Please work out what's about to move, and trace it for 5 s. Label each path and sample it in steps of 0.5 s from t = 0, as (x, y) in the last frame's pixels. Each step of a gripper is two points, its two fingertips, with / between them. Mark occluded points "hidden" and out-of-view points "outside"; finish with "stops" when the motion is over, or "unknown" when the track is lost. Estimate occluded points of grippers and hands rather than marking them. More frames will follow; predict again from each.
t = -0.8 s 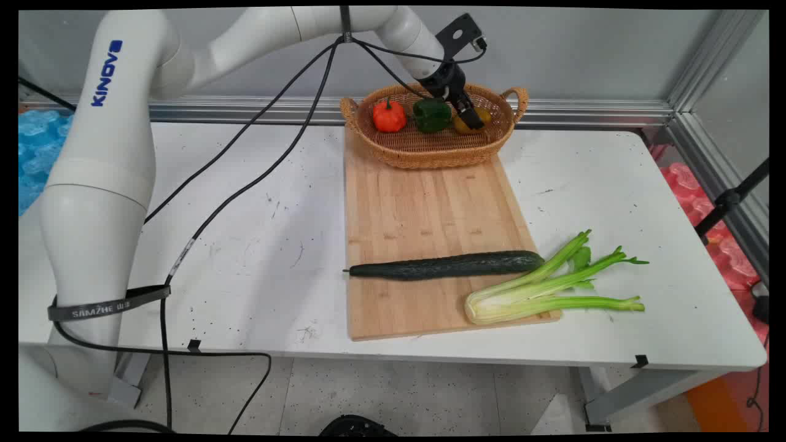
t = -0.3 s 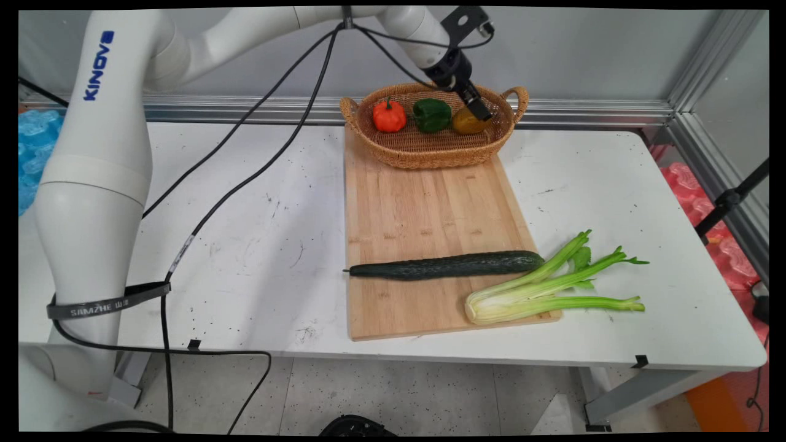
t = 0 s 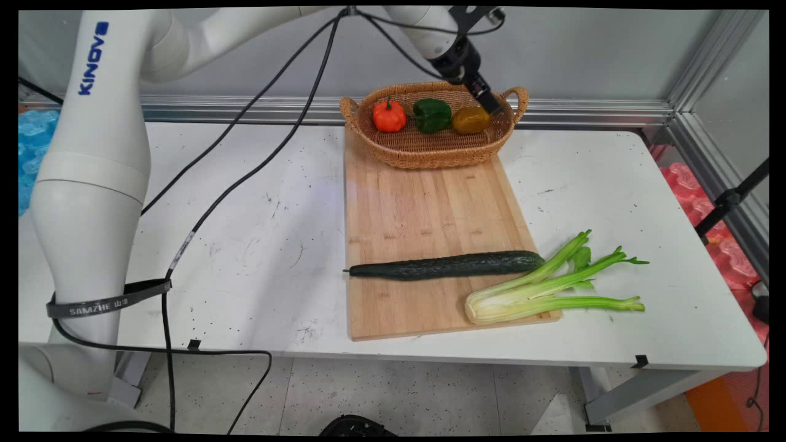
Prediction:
long dark green cucumber: (447, 265) (447, 265) (447, 265) (447, 265) (447, 265) (447, 265) (447, 265) (447, 265) (447, 265) (446, 257) (447, 229)
black robot gripper: (496, 112)/(486, 96) (512, 107)/(502, 90) (498, 134)/(492, 113) (469, 172)/(464, 150) (437, 212)/(434, 188) (432, 246)/(428, 220) (437, 270)/(432, 243) (442, 285)/(436, 258) (442, 284)/(438, 263) (441, 272)/(438, 255) (444, 242)/(440, 227)

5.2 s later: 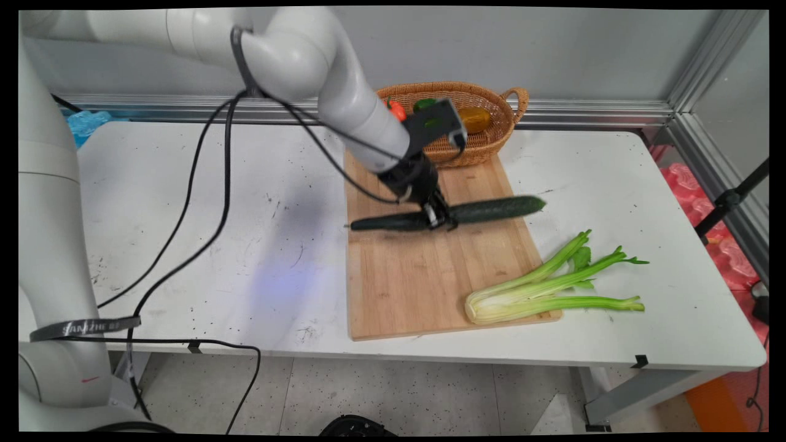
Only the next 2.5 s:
long dark green cucumber: (448, 215) (470, 153) (477, 121) (473, 113) (462, 118) (457, 120)
black robot gripper: (446, 227)/(442, 212) (468, 166)/(464, 151) (476, 133)/(471, 119) (472, 125)/(467, 112) (462, 129)/(458, 116) (457, 131)/(453, 118)

